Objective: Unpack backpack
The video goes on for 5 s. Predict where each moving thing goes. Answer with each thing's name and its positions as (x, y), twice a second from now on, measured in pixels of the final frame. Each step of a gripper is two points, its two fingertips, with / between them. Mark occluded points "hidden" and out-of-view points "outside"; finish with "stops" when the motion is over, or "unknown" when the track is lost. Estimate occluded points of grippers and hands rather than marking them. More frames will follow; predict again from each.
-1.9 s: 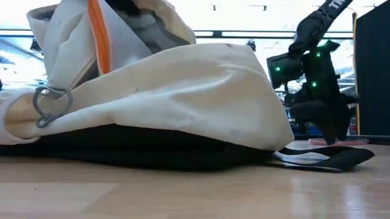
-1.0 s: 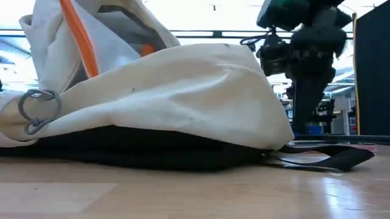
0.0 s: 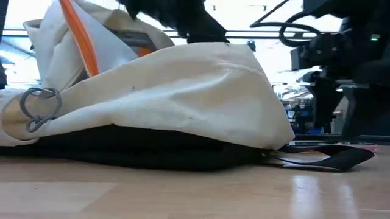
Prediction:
beige and black backpack: (139, 99) (145, 102) (160, 105) (142, 106) (125, 108) (122, 108) (122, 109) (124, 111) (123, 111) stops
pink smartphone: (335, 147) (335, 147) (334, 146) (332, 146) (321, 148) (305, 150) (300, 150) (301, 150) (279, 144) (241, 133) (230, 152)
left gripper: (228, 47)/(226, 33) (251, 91)/(261, 82) (255, 106)/(262, 99) (232, 123)/(238, 117) (205, 121)/(210, 116) (172, 77)/(185, 71) (172, 67)/(194, 58) (220, 122)/(230, 109) (237, 135)/(243, 120) (233, 121)/(240, 105) (230, 128)/(238, 111)
right gripper: (318, 127)/(347, 139) (326, 132)/(362, 155) (305, 131)/(325, 151) (310, 141)/(318, 150) (295, 144)/(301, 147) (272, 126)/(277, 129) (276, 109)/(281, 112) (317, 133)/(323, 135) (319, 131)/(317, 125) (296, 110)/(280, 91) (257, 94)/(256, 68)

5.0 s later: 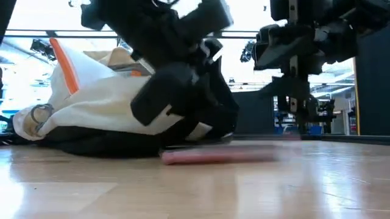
beige and black backpack: (121, 109) (121, 109) (123, 108) (123, 108) (123, 108) (126, 109) (128, 109) stops
pink smartphone: (230, 152) (234, 155) (234, 155) (234, 155) (230, 153) (240, 152) (261, 146) (264, 131) (268, 117) (265, 116) (261, 118)
left gripper: (230, 128)/(238, 111) (188, 119)/(200, 102) (150, 44)/(173, 42) (198, 119)/(215, 98) (218, 161)/(230, 134) (211, 158)/(221, 136) (216, 154)/(223, 135) (225, 148)/(230, 128) (233, 142)/(237, 121) (234, 140)/(239, 121) (232, 139)/(239, 123)
right gripper: (257, 94)/(256, 68) (256, 92)/(256, 69) (256, 102)/(257, 86) (261, 116)/(266, 91) (259, 135)/(258, 127) (259, 142)/(255, 144) (267, 136)/(273, 136) (263, 120)/(263, 116) (260, 104)/(253, 95) (258, 101)/(246, 88) (256, 103)/(240, 84)

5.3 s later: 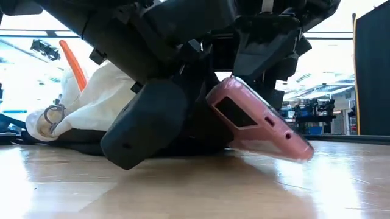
pink smartphone: (258, 120) (269, 123) (280, 125) (278, 131) (282, 150) (288, 162) (288, 162) (288, 162) (288, 162) (288, 162) (283, 160)
left gripper: (232, 139)/(239, 124) (236, 133)/(241, 120) (240, 127)/(244, 115) (243, 122)/(245, 111) (249, 122)/(248, 107) (239, 118)/(241, 97) (191, 118)/(203, 95) (157, 104)/(173, 91) (187, 70)/(191, 67) (249, 120)/(205, 111) (245, 146)/(201, 139)
right gripper: (255, 103)/(236, 82) (262, 102)/(252, 77) (270, 101)/(268, 71) (269, 109)/(265, 90) (280, 131)/(281, 127) (295, 128)/(302, 131) (305, 104)/(312, 107) (310, 105)/(317, 108) (319, 106)/(328, 109) (346, 115)/(356, 120) (350, 160)/(361, 165)

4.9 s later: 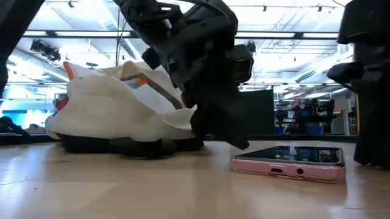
beige and black backpack: (130, 111) (127, 111) (124, 111) (122, 111) (122, 111) (122, 111) (122, 111) (122, 111) (117, 110) (113, 109) (114, 108)
pink smartphone: (288, 162) (262, 153) (235, 144) (230, 121) (188, 51) (127, 15) (104, 35) (106, 45) (122, 49) (133, 51) hidden
left gripper: (246, 148)/(200, 139) (241, 141)/(206, 139) (236, 134)/(212, 140) (209, 130)/(201, 129) (167, 64)/(168, 57) (119, 25)/(122, 18) (96, 47)/(101, 39) (98, 57)/(102, 49) (115, 63)/(119, 55) (126, 74)/(131, 67) (121, 77)/(131, 71)
right gripper: (357, 161)/(368, 165) (322, 160)/(333, 164) (286, 159)/(297, 163) (295, 98)/(303, 103) outside (175, 73)/(181, 77) (166, 98)/(173, 103) (171, 107)/(180, 126) (174, 95)/(182, 113) (178, 84)/(185, 95) (183, 84)/(190, 89)

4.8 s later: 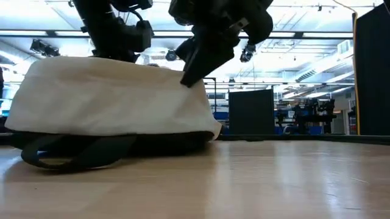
beige and black backpack: (112, 108) (116, 109) (116, 109) (116, 109) (118, 109) (118, 109) (119, 109) (122, 107) (133, 102) (144, 97) (154, 91)
left gripper: (125, 85)/(132, 79) (116, 66)/(131, 58) (127, 66)/(140, 59) (141, 69)/(149, 63) (134, 80)/(140, 77) (122, 84)/(127, 82) (123, 83)/(128, 80) (125, 78)/(129, 75) (129, 59)/(133, 56) (132, 40)/(136, 37) (133, 15)/(136, 12)
right gripper: (182, 82)/(188, 87) (184, 86)/(191, 91) (184, 87)/(192, 91) (185, 87)/(192, 91) (187, 89)/(195, 93) (186, 88)/(194, 92) (180, 85)/(188, 89) (173, 83)/(180, 87) (156, 85)/(163, 90) (139, 87)/(145, 92) (128, 90)/(135, 96)

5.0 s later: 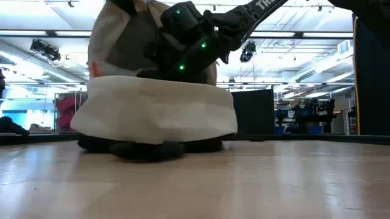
beige and black backpack: (154, 91) (157, 89) (154, 90) (163, 92) (171, 92) (169, 96) (166, 100) (165, 102) (159, 112) (154, 113) (149, 115)
left gripper: (133, 15)/(136, 12) (125, 14)/(129, 11) (115, 36)/(120, 33) (106, 42)/(111, 38) (109, 45)/(114, 41) (94, 39)/(100, 35) (131, 15)/(140, 12) (144, 55)/(160, 48) (96, 85)/(115, 79) (82, 98)/(100, 92) (94, 99)/(110, 93)
right gripper: (128, 90)/(135, 96) (152, 111)/(160, 114) (161, 84)/(171, 87) (213, 53)/(220, 55) (242, 41)/(247, 44) (239, 38)/(244, 41) (241, 61)/(247, 64) (261, 74)/(265, 77) (275, 89)/(281, 92) (240, 113)/(247, 117) (224, 75)/(229, 79)

